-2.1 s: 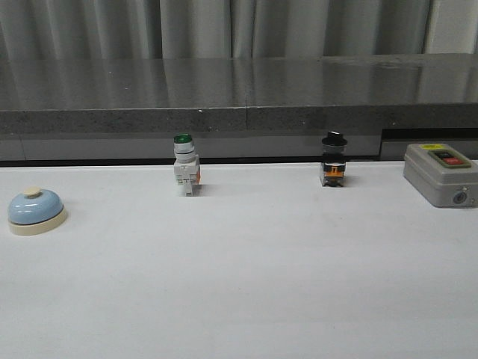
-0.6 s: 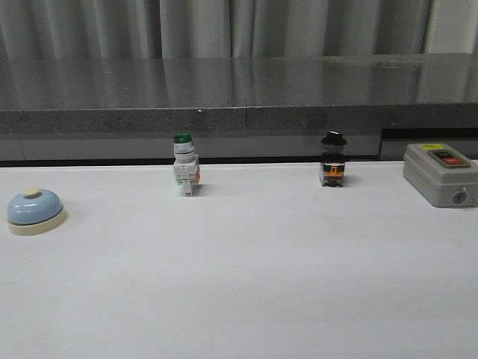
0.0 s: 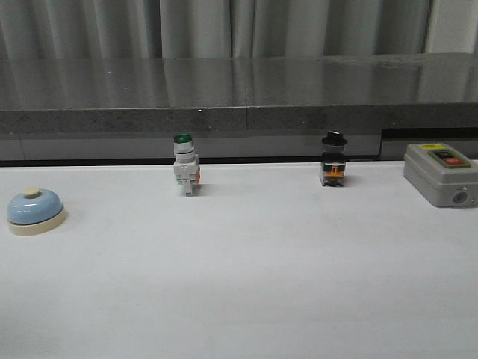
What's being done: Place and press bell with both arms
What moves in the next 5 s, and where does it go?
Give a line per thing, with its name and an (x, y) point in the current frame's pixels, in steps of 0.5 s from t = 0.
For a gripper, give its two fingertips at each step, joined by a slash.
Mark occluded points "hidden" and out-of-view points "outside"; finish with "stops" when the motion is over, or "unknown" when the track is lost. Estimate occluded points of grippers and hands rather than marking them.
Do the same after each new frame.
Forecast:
blue bell with cream base: (37, 212) (37, 212) (37, 212) (38, 210) (64, 177) (139, 166) (234, 196) (257, 224) (256, 231) stops
robot's left gripper: outside outside/(22, 127) (13, 189)/(66, 188) (10, 221)/(63, 220) (20, 218)/(57, 217) (117, 157)/(152, 159) (237, 202)/(275, 213) (240, 235)/(277, 248) (241, 217)/(290, 231) (258, 138)/(271, 140) (174, 55)/(174, 55)

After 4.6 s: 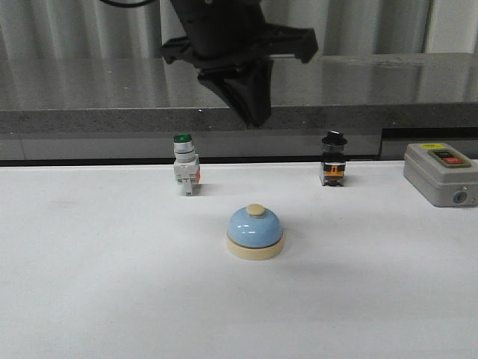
robot's left gripper: (256, 123)/(263, 124) (150, 50)/(150, 50) outside outside outside outside outside stops

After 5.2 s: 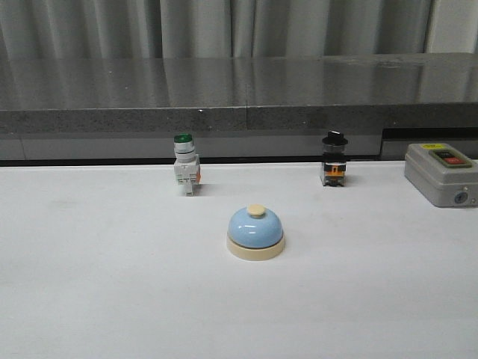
robot's right gripper: outside (340, 114)/(340, 114) (253, 174)/(253, 174) (254, 218)/(254, 218) (305, 134)/(305, 134) (475, 124)/(475, 124) outside outside outside outside outside

